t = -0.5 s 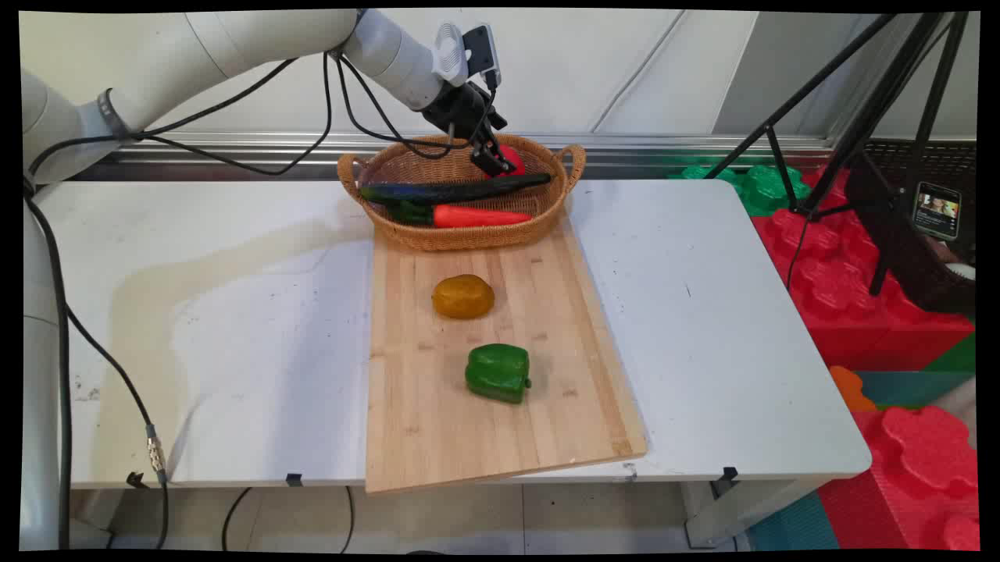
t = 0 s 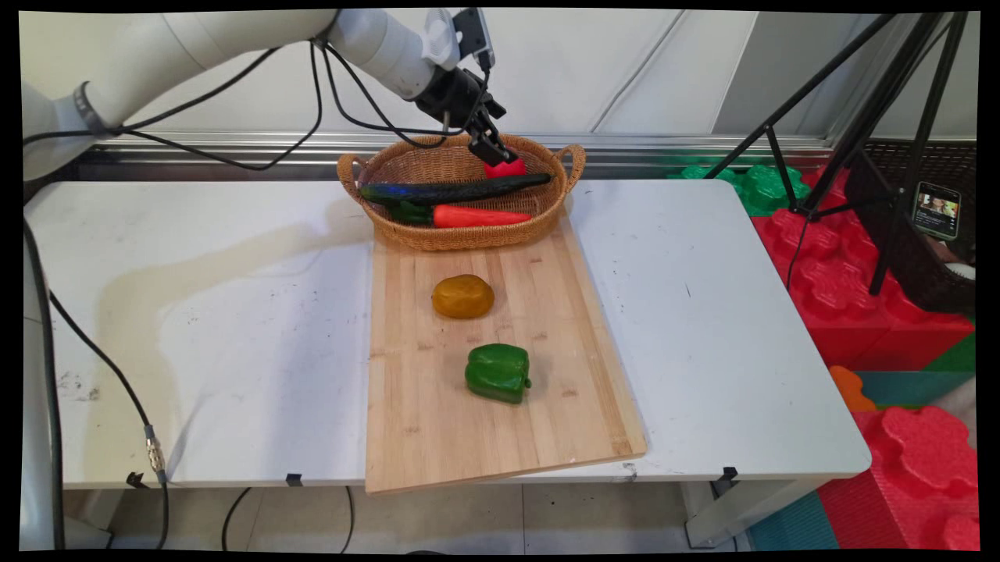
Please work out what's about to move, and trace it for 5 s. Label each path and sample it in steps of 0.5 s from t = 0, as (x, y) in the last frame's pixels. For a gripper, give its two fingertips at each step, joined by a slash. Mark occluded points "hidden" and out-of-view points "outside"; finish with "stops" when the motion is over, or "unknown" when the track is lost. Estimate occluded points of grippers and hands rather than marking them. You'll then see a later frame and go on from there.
yellow-brown potato: (462, 297) (462, 297) (462, 297) (462, 297) (462, 297) (462, 297) (462, 297) (462, 297) (464, 282) (465, 263) (465, 226)
black robot gripper: (514, 159)/(505, 116) (489, 176)/(481, 129) (463, 192)/(458, 142) (438, 211)/(435, 158) (428, 256)/(428, 209) (431, 298)/(426, 249) (445, 312)/(436, 269) (460, 315)/(448, 272) (465, 299)/(452, 260) (467, 278)/(455, 243) (467, 240)/(454, 208)

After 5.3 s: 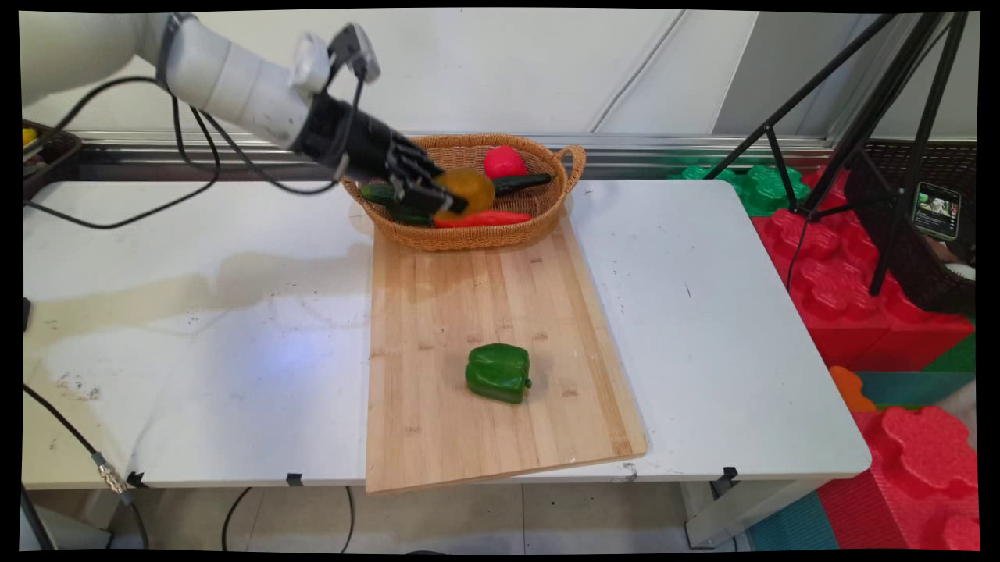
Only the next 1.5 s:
yellow-brown potato: (464, 192) (448, 138) (439, 140) (433, 152)
black robot gripper: (464, 206)/(452, 175) (451, 152)/(438, 124) (444, 153)/(433, 128) (436, 163)/(427, 141)

